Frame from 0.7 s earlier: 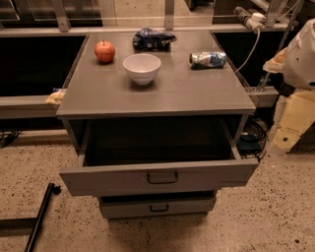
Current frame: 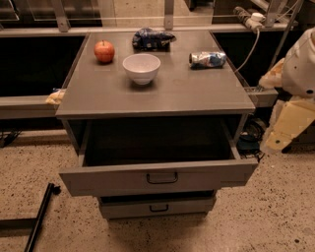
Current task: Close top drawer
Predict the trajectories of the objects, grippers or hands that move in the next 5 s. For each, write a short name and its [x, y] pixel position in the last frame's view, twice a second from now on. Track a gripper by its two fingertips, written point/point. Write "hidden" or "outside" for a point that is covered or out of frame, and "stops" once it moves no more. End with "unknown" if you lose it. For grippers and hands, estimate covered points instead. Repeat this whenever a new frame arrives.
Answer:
robot gripper with yellow fingers: [260, 83]/[264, 150] [258, 102]/[259, 129] [252, 126]/[253, 138] [246, 152]/[247, 161] [239, 179]/[241, 185] [238, 184]/[240, 190] [238, 190]/[239, 195] [236, 192]/[238, 197] [234, 188]/[236, 193] [230, 181]/[230, 185] [223, 174]/[223, 178]

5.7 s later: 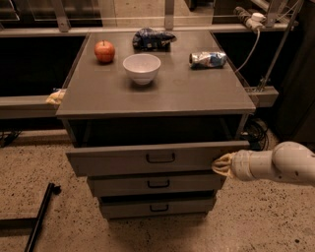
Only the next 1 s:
gray drawer with black handle: [158, 144] [157, 136] [157, 136]
robot gripper with yellow fingers: [212, 164]/[213, 168] [212, 155]/[213, 159] [212, 157]/[213, 160]

